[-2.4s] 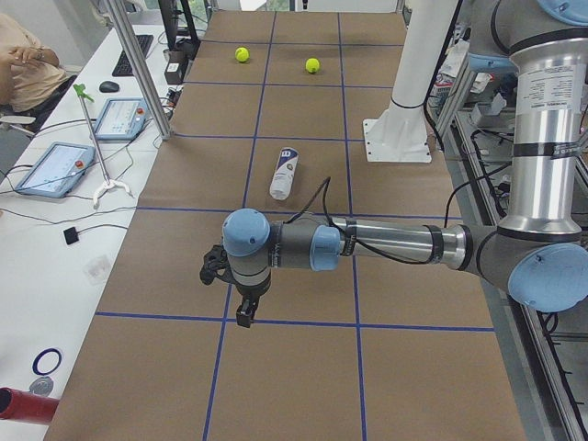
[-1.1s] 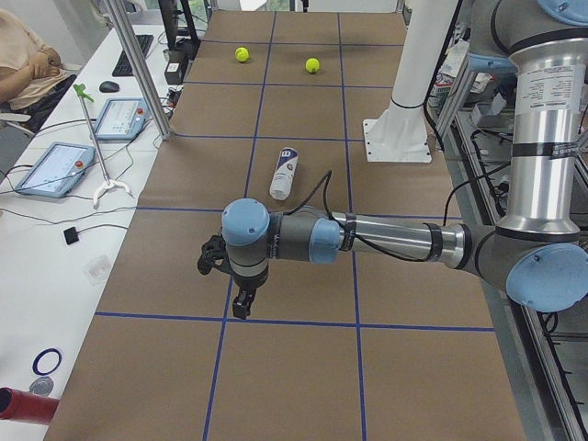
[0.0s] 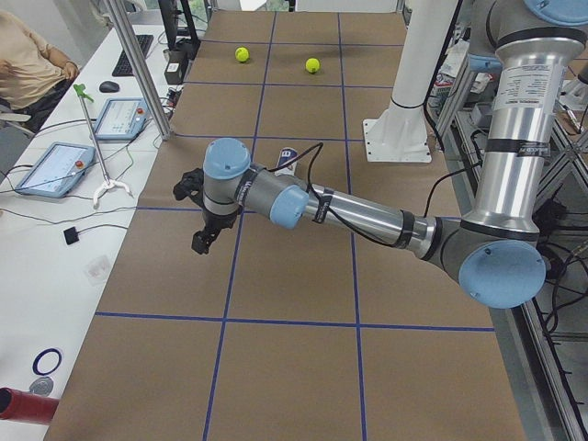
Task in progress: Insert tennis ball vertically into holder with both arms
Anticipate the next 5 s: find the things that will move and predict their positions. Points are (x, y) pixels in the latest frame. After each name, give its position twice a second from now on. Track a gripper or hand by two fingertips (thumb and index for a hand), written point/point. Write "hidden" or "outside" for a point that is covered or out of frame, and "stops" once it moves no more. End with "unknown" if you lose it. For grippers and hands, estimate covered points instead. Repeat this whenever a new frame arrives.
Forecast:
clear tennis ball can: (284, 174) (284, 174) (284, 174) (284, 174) (284, 174) (284, 174) (284, 174) (286, 174) (288, 175) (290, 152) (291, 126)
hand on the left: (7, 63)/(12, 69) outside outside outside (13, 73)/(18, 80) outside outside outside (43, 113)/(47, 120) stops
robot's left gripper: (205, 245)/(228, 223) (202, 182)/(229, 173) (230, 152)/(254, 149) (256, 144)/(279, 147) (273, 145)/(294, 150) (279, 148)/(300, 153) (280, 152)/(301, 156) (283, 156)/(303, 160) (283, 158)/(301, 162) (282, 146)/(298, 150) (282, 111)/(299, 114)

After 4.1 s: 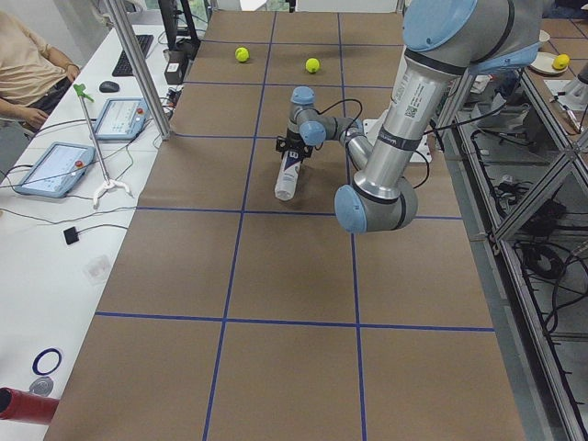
clear tennis ball can: (288, 175) (290, 149) (291, 123) (285, 99) (269, 82) (261, 97) (258, 107) (261, 110) (265, 113) stops
hand on the left: (43, 113)/(47, 120) (43, 113)/(47, 121) (43, 114)/(47, 121) (43, 114)/(47, 121) (43, 114)/(47, 121) (43, 114)/(47, 121) (45, 105)/(50, 112) (51, 83)/(58, 90) (56, 61)/(65, 68) stops
robot's left gripper: (283, 158)/(301, 162) (282, 143)/(298, 147) (282, 106)/(299, 110) (277, 73)/(294, 73) (257, 57)/(273, 53) (246, 71)/(261, 65) (245, 92)/(260, 86) (253, 95)/(267, 89) (254, 96)/(268, 89) (252, 101)/(270, 93) (253, 103)/(270, 95)

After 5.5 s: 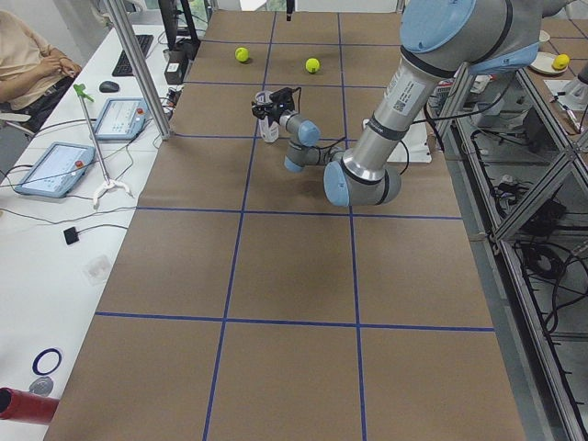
yellow tennis ball: (312, 65) (312, 65) (312, 65) (312, 65) (311, 66) (306, 66) (289, 62) (273, 59) (261, 62) (257, 68) (260, 79)
robot's right gripper: (288, 20)/(288, 13) (294, 45)/(295, 37) (306, 61)/(307, 51) (311, 68)/(311, 57) (313, 71)/(312, 61) (306, 73)/(306, 65) (285, 68)/(286, 62) (274, 63)/(277, 57) (259, 68)/(264, 61) (254, 76)/(260, 68) (256, 78)/(262, 70)

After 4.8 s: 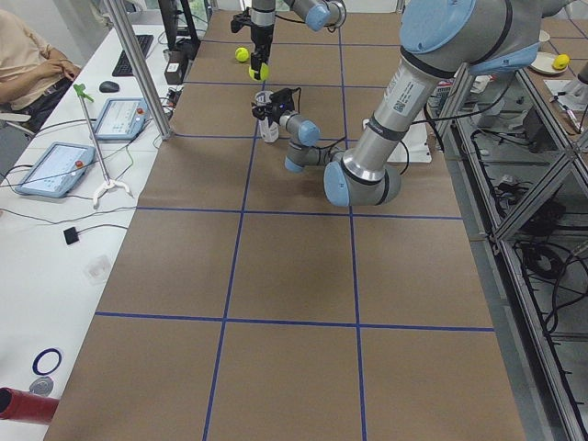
yellow tennis ball: (258, 72) (261, 87) (264, 97) stops
hand on the left: (60, 62)/(71, 70) (60, 62)/(71, 70) (61, 62)/(72, 71) (61, 62)/(72, 71) (61, 62)/(72, 71) (75, 67)/(86, 74) (94, 73)/(104, 78) (107, 79)/(117, 82) stops
robot's right gripper: (256, 78)/(261, 70) (255, 78)/(263, 67) (256, 78)/(263, 67) (247, 69)/(251, 58) (231, 48)/(230, 37) (224, 47)/(222, 37) (234, 52)/(231, 42) (242, 59)/(239, 48) (245, 60)/(242, 51) (237, 57)/(237, 50) (239, 59)/(242, 54)

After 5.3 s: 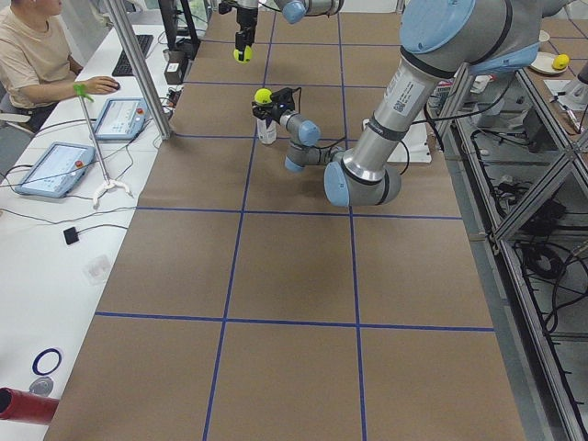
yellow tennis ball: (264, 97) (264, 97) (264, 106) (266, 133) stops
yellow tennis ball: (243, 54) (256, 67) (265, 79) (268, 88) (266, 87) (263, 86) (262, 88) (263, 95) (263, 107) (264, 121) (265, 124)
hand on the right: (75, 72)/(79, 78) (75, 72)/(79, 78) (75, 72)/(79, 78) (75, 72)/(79, 78) (99, 60)/(105, 64) (125, 48)/(132, 49) (140, 40)/(149, 40) stops
robot's right gripper: (240, 60)/(246, 56) (254, 73)/(261, 67) (264, 90)/(271, 82) (266, 96)/(272, 87) (262, 93)/(267, 84) (260, 92)/(264, 83) (259, 92)/(264, 80) (258, 91)/(264, 79) (258, 93)/(259, 91) (255, 92)/(256, 90) (248, 72)/(253, 63)

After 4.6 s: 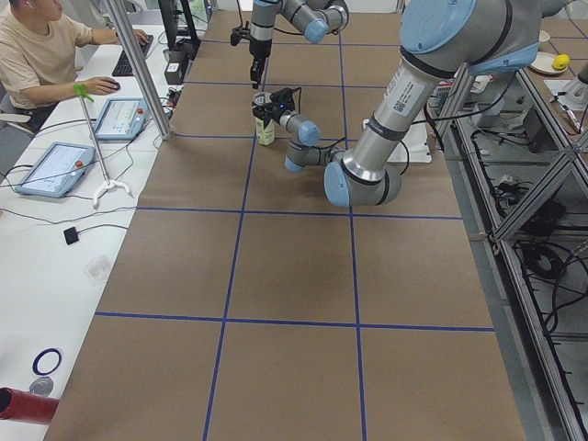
hand on the left: (109, 81)/(120, 85) (109, 81)/(120, 85) (109, 81)/(120, 85) (109, 81)/(120, 85) (107, 79)/(118, 82) (104, 76)/(114, 77) (100, 73)/(110, 72) (94, 71)/(102, 71) (84, 68)/(91, 68) (75, 67)/(82, 67) (75, 74)/(83, 78)
hand on the right: (140, 40)/(149, 40) (140, 40)/(149, 40) (140, 40)/(150, 40) (140, 40)/(150, 40) (138, 39)/(147, 38) (134, 38)/(143, 35) (128, 39)/(136, 35) (103, 58)/(112, 56) (85, 66)/(93, 65) (77, 65)/(84, 66) (76, 72)/(83, 76)
robot's left gripper: (253, 103)/(271, 95) (251, 95)/(269, 87) (237, 85)/(256, 77) (219, 118)/(239, 110) (209, 156)/(230, 148) (179, 183)/(204, 173) (166, 209)/(194, 198) (162, 241)/(192, 228) (183, 279)/(208, 256) (210, 305)/(229, 277) (227, 331)/(243, 300)
robot's right gripper: (254, 88)/(256, 85) (245, 68)/(250, 57) (236, 51)/(239, 40) (240, 34)/(241, 24) (260, 16)/(258, 7) (280, 12)/(279, 3) (292, 10)/(291, 1) stops

